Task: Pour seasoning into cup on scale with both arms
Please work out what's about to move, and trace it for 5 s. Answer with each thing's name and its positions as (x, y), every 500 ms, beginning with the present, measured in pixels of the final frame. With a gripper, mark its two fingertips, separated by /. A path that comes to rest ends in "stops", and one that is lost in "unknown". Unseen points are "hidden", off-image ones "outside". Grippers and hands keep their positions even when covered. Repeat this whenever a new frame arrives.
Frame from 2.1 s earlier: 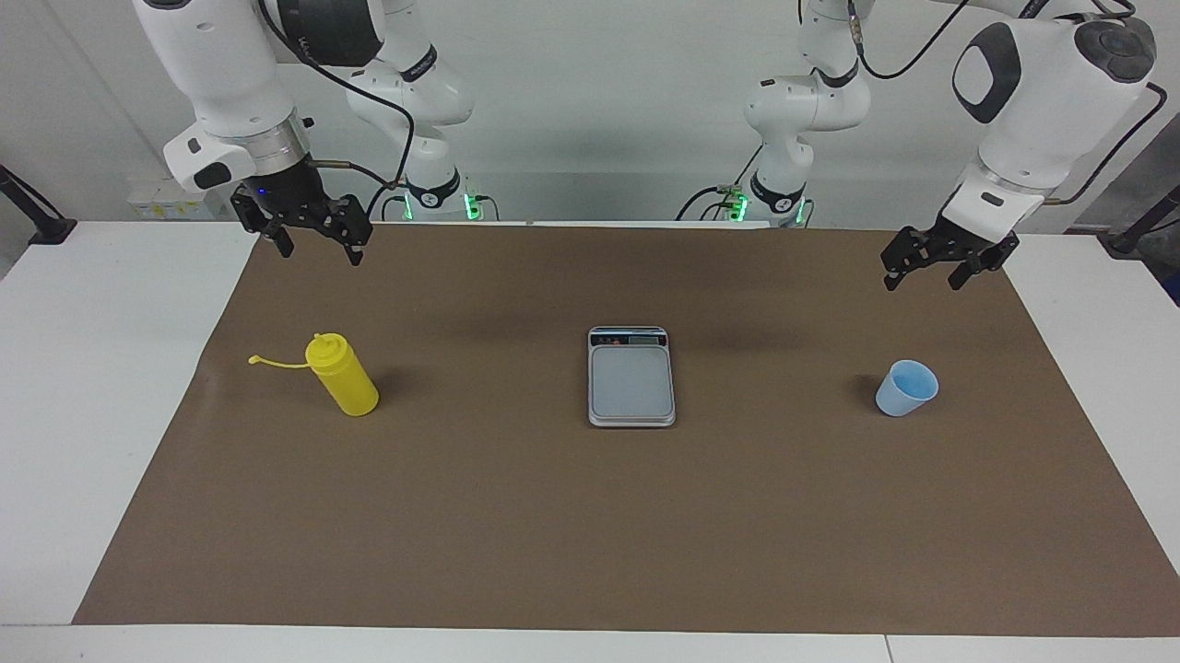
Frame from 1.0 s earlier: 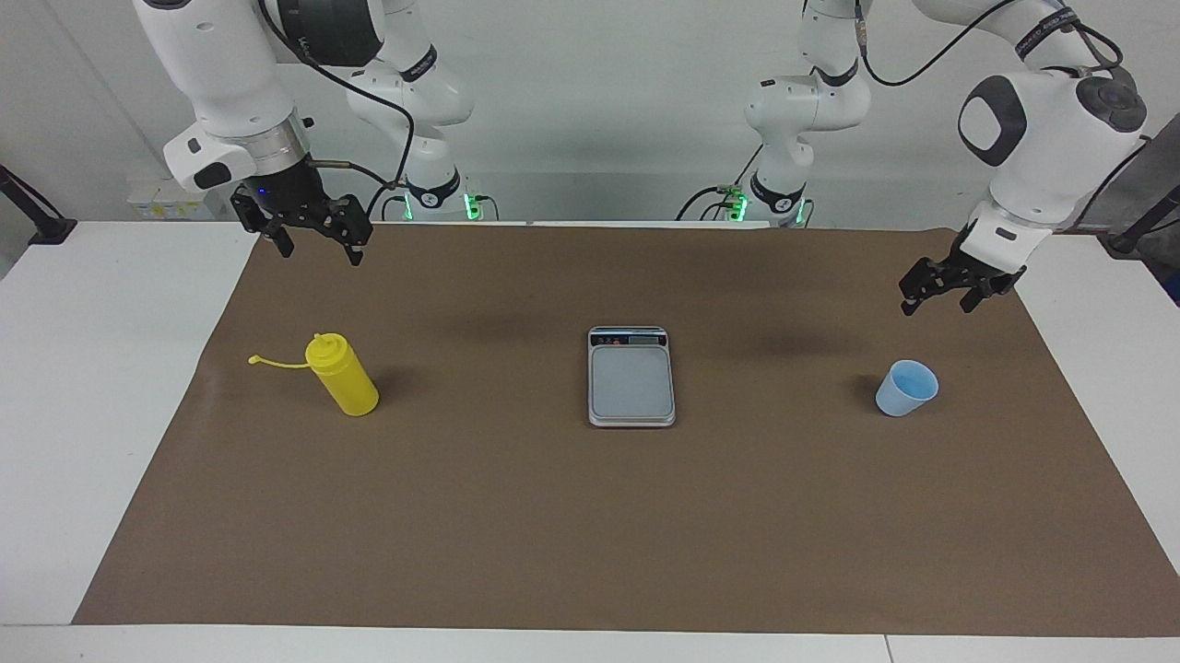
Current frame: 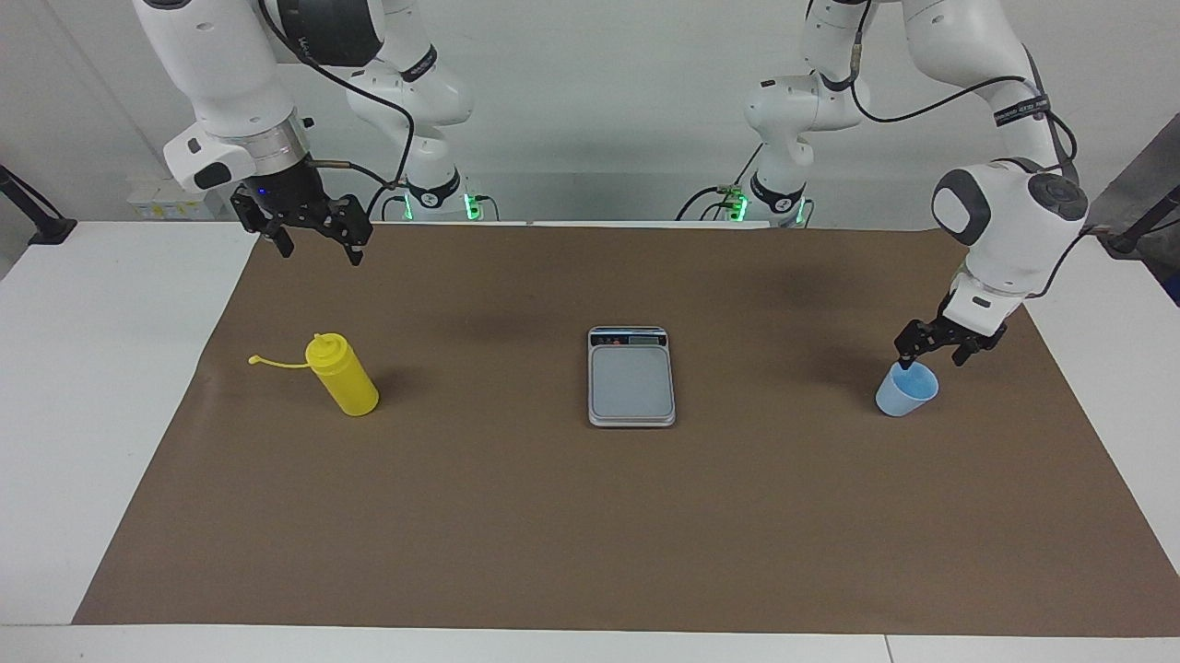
light blue cup: (905, 389) (905, 389) (905, 389) (905, 389) (905, 389) (894, 389) (865, 393) (823, 384) (772, 372) (707, 364) (677, 367)
robot's left gripper: (907, 365)/(957, 361) (909, 375)/(959, 371) (905, 382)/(954, 378) (910, 385)/(944, 382) (920, 386)/(926, 386) (919, 387)/(921, 387) (885, 395)/(887, 395) (836, 381)/(838, 380) (778, 365)/(780, 364) (719, 352)/(720, 351) (687, 362)/(689, 361)
robot's right gripper: (290, 252)/(355, 260) (289, 252)/(353, 260) (287, 251)/(352, 259) (288, 251)/(352, 259) (285, 251)/(349, 260) (285, 251)/(349, 260) (285, 251)/(349, 260) (285, 251)/(349, 260) (283, 251)/(348, 259) (255, 255)/(320, 256) (235, 279)/(297, 263)

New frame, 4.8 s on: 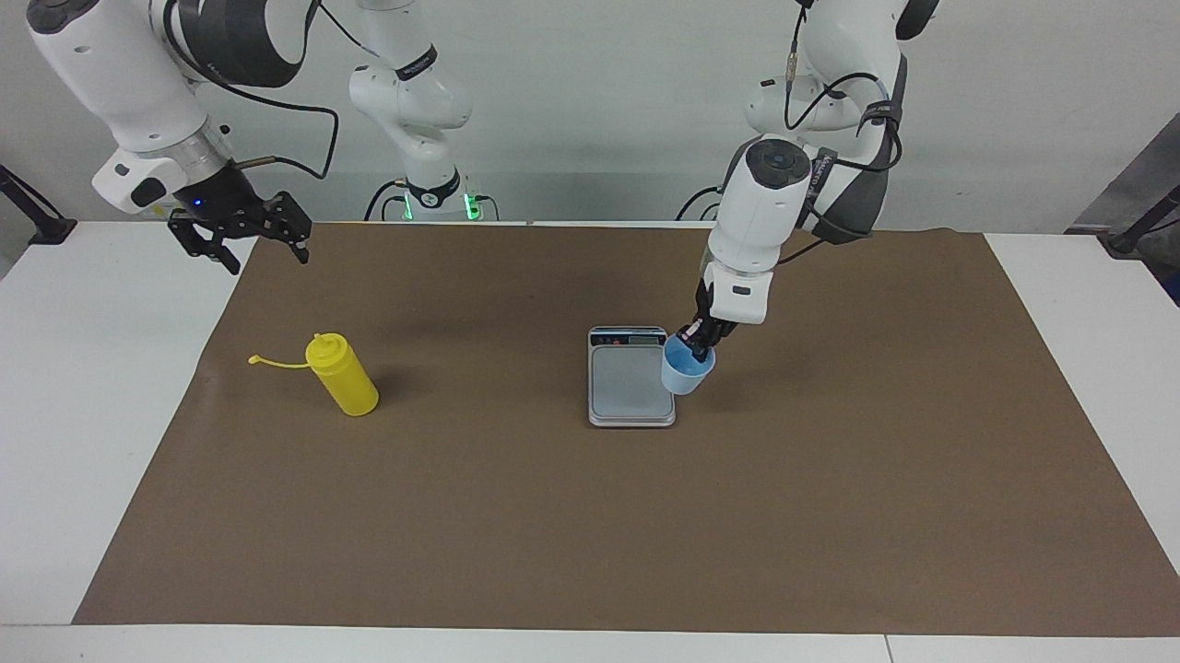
light blue cup: (686, 365) (666, 370) (655, 376) stops
robot's left gripper: (701, 359)/(703, 358) (680, 365)/(682, 364) (669, 371)/(671, 369) (665, 373)/(667, 372) (661, 377)/(670, 371) (665, 379)/(685, 366) (684, 362)/(708, 346) (736, 342)/(766, 325) (859, 336)/(891, 322) (928, 304)/(967, 296) (914, 313)/(957, 306)
robot's right gripper: (240, 267)/(305, 258) (239, 289)/(297, 266) (242, 315)/(292, 281) (249, 344)/(292, 304) (261, 357)/(303, 317) (287, 369)/(327, 328) (312, 386)/(349, 345) (329, 399)/(364, 357) (335, 402)/(370, 360) stops

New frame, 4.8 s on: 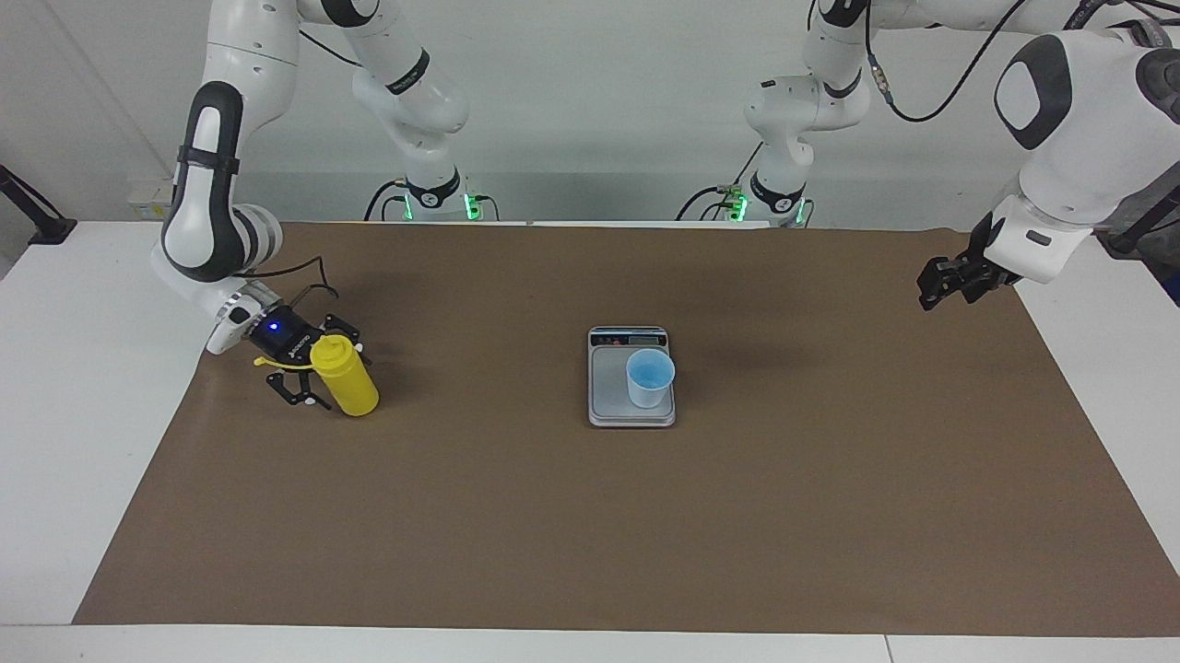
yellow squeeze bottle: (343, 376) (340, 378) (337, 381) (349, 379) (364, 378) (421, 377) (489, 376) (545, 382) (557, 393) (560, 398) (571, 392)
robot's left gripper: (925, 305)/(965, 298) (907, 311)/(955, 304) (906, 292)/(963, 283) (902, 279)/(959, 270) (911, 278)/(970, 269) stops
robot's right gripper: (335, 409)/(372, 369) (343, 407)/(369, 377) (346, 406)/(366, 385) (361, 405)/(381, 383) (395, 406)/(414, 382) (458, 405)/(474, 382) (500, 405)/(512, 384) (538, 408)/(546, 389) (552, 418)/(554, 401) (553, 421)/(550, 406) (573, 411)/(564, 400)

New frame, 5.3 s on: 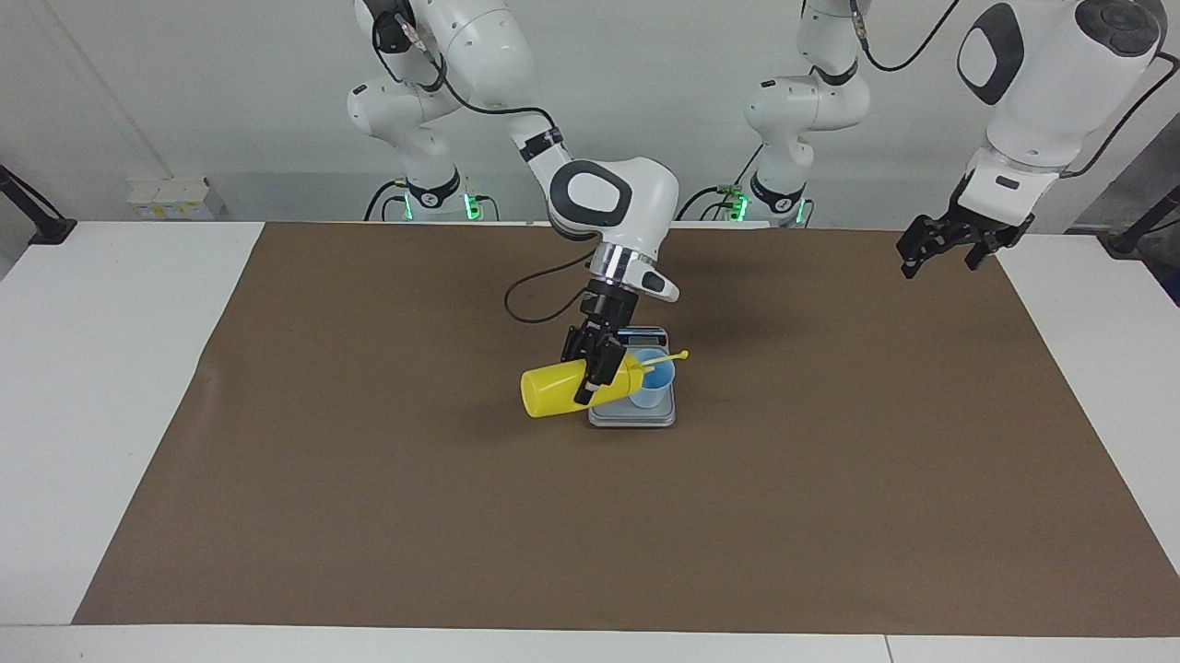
yellow squeeze bottle: (583, 385) (581, 376) (578, 364) (574, 363) (561, 365) (537, 370) (488, 379) (430, 384) (378, 386) (343, 383) (328, 382)
robot's right gripper: (580, 408)/(568, 399) (576, 389)/(563, 384) (575, 382)/(563, 379) (555, 385)/(553, 379) (549, 390)/(558, 380) (524, 396)/(540, 381) (468, 412)/(486, 391) (414, 416)/(432, 394) (363, 406)/(382, 385) (345, 406)/(362, 386) (319, 411)/(354, 375)

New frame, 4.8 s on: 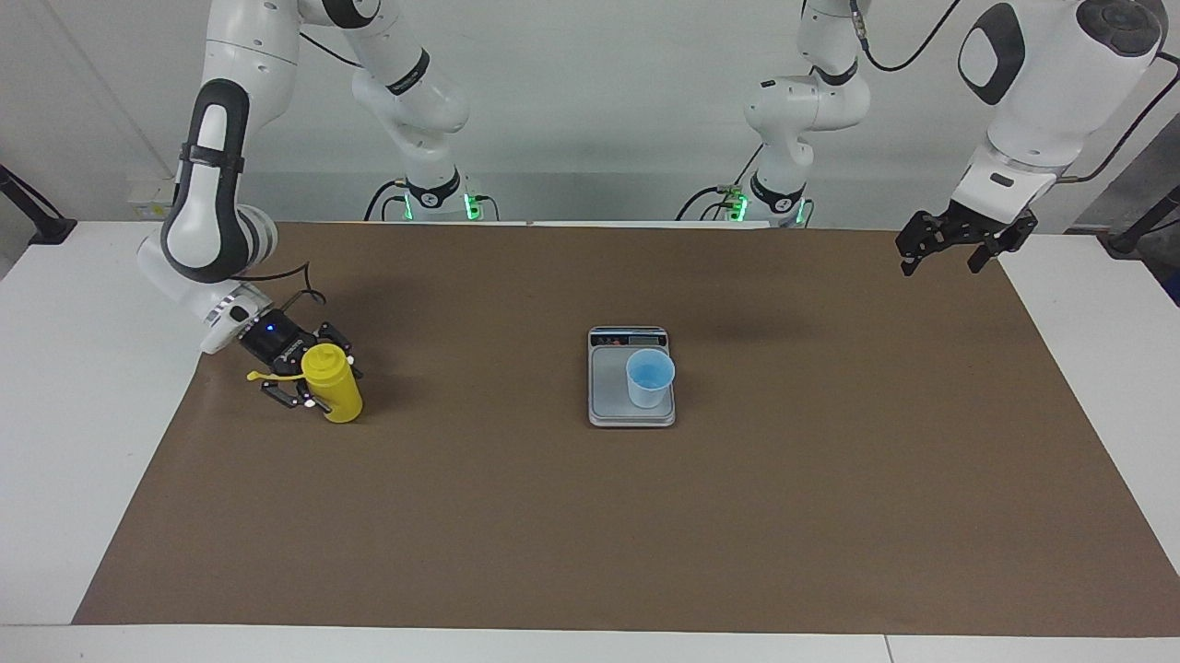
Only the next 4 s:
robot's right gripper: (335, 409)/(360, 381) (300, 406)/(338, 368) (265, 393)/(303, 355) (232, 378)/(276, 340) (219, 353)/(270, 317) (277, 305)/(336, 278) (291, 273)/(357, 267) (283, 260)/(352, 264) (281, 259)/(350, 263)

